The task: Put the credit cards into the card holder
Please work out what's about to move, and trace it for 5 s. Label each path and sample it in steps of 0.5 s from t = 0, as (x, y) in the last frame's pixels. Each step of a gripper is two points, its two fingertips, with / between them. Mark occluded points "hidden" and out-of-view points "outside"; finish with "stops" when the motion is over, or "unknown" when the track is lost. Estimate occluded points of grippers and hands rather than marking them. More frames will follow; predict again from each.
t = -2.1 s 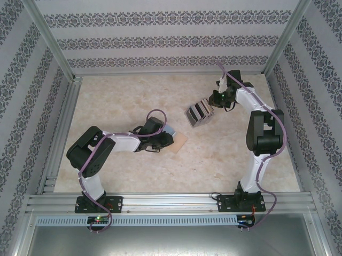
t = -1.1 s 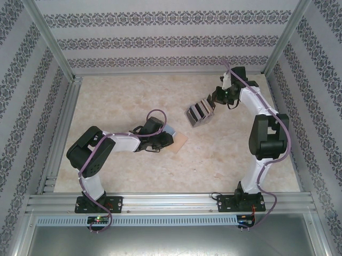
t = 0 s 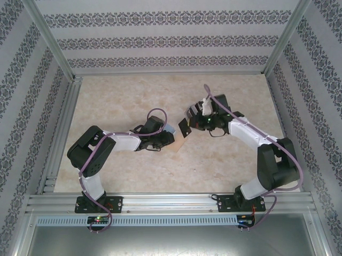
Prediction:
black credit card: (185, 128) (185, 131) (185, 135) (185, 138) (182, 136) (177, 134) (170, 134) (169, 136) (168, 137) stops
tan card holder with blue sleeves: (170, 136) (170, 136) (169, 137) (168, 137) (167, 138) (165, 139) (165, 139) (163, 139) (161, 139) (159, 139) (158, 139)
robot's left gripper: (170, 142)/(173, 140) (169, 138)/(173, 136) (159, 125)/(165, 124) (157, 135)/(162, 134) (154, 141)/(159, 139) (154, 141)/(159, 139) (154, 141)/(159, 138) (151, 141)/(156, 138) (144, 141)/(150, 139) (140, 138)/(147, 136) (139, 139)/(145, 138)
robot's right gripper: (189, 124)/(189, 124) (188, 136)/(188, 137) (189, 136)/(190, 136) (191, 136)/(191, 137) (188, 135)/(188, 135) (180, 129)/(181, 129) (174, 131)/(174, 131) (174, 133)/(175, 133) (173, 136)/(173, 136) stops

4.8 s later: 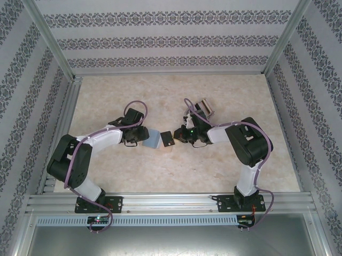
robot's left gripper: (139, 137)/(146, 135) (141, 141)/(144, 140) (143, 143)/(146, 142) (144, 144)/(147, 142) stops

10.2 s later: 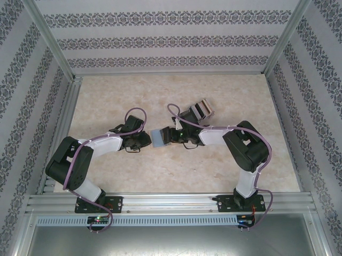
robot's left gripper: (146, 143)/(149, 142) (147, 142)/(150, 141) (147, 143)/(150, 142) (148, 144)/(151, 142) (149, 144)/(152, 142) (148, 141)/(151, 140) (143, 137)/(150, 135) (147, 136)/(151, 135) (148, 130)/(149, 130) (152, 126)/(152, 126) (153, 125)/(153, 125)

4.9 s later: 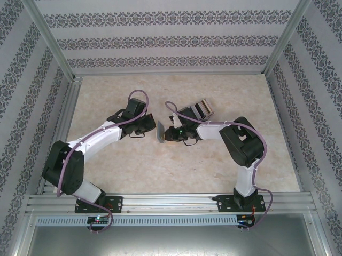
tan card holder with blue sleeves: (165, 133) (161, 132) (159, 133) (158, 134) stops
robot's left gripper: (154, 125)/(154, 125) (152, 123)/(152, 123) (149, 126)/(150, 126) (146, 136)/(146, 136) (144, 140)/(144, 140) (143, 140)/(143, 140) (143, 140)/(143, 140) (143, 140)/(143, 140) (144, 140)/(144, 140) (142, 145)/(142, 145) (141, 145)/(142, 145)
robot's right gripper: (165, 137)/(167, 137) (165, 136)/(167, 136) (168, 137)/(171, 138) (166, 134)/(170, 134) (167, 132)/(172, 132) (165, 134)/(170, 135) (167, 132)/(172, 132) (167, 133)/(172, 133) (160, 135)/(165, 135) (153, 136)/(157, 136) (148, 135)/(152, 136)

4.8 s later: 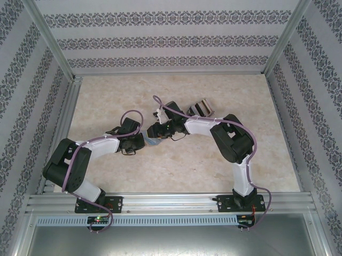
robot's right gripper: (147, 136)/(151, 137) (156, 126)/(160, 127) (161, 134)/(166, 135) (163, 131)/(169, 131) (164, 132)/(170, 132) (156, 135)/(162, 134) (147, 137)/(152, 137) (159, 124)/(164, 125) (162, 134)/(167, 134) (153, 137)/(159, 136) (162, 134)/(168, 134)

